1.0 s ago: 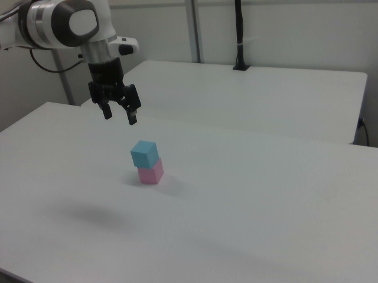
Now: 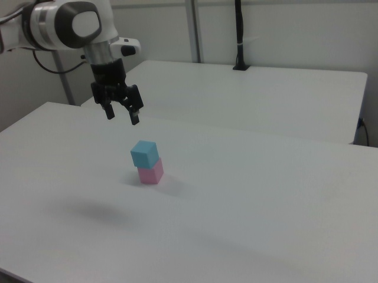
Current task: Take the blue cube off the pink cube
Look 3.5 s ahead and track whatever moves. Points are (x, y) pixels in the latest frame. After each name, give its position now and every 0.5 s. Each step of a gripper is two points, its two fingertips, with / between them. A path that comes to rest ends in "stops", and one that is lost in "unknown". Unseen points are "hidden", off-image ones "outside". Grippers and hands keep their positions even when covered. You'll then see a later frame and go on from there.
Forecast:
blue cube: (145, 154) (145, 154) (145, 154) (144, 153) (131, 154) (107, 160) (93, 163) (94, 164)
gripper: (137, 123)/(114, 118) (157, 139)/(136, 135) (155, 149)/(133, 146) (152, 152)/(137, 151) (138, 142)/(124, 142) (99, 150)/(87, 149) (100, 162)/(88, 160) (107, 150)/(87, 146)

